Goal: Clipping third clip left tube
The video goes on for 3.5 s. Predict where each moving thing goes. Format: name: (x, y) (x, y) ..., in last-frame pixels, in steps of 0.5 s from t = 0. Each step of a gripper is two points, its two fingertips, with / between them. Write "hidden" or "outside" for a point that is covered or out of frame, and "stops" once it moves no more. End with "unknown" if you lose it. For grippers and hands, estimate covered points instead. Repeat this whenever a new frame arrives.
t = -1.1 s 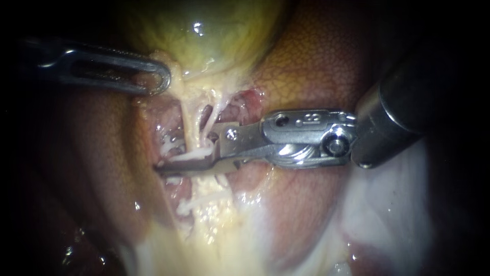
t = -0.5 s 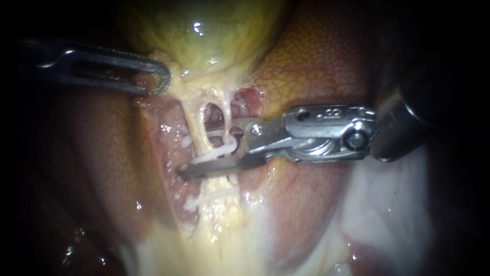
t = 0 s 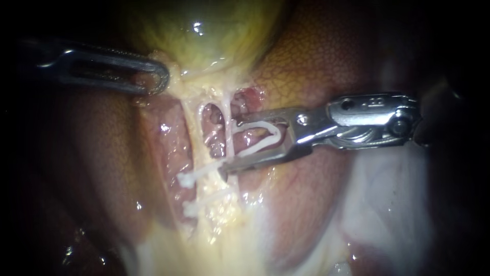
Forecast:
white surgical clip: (255, 138) (272, 133) (258, 140) (237, 146) (222, 148) (203, 137) (194, 120) (189, 120)
right gripper: (229, 121)/(220, 170) (241, 116)/(249, 166) (225, 122)/(237, 175) (208, 129)/(216, 180) (198, 131)/(198, 180) (173, 123)/(180, 170) (162, 107)/(167, 149) (153, 119)/(155, 139)

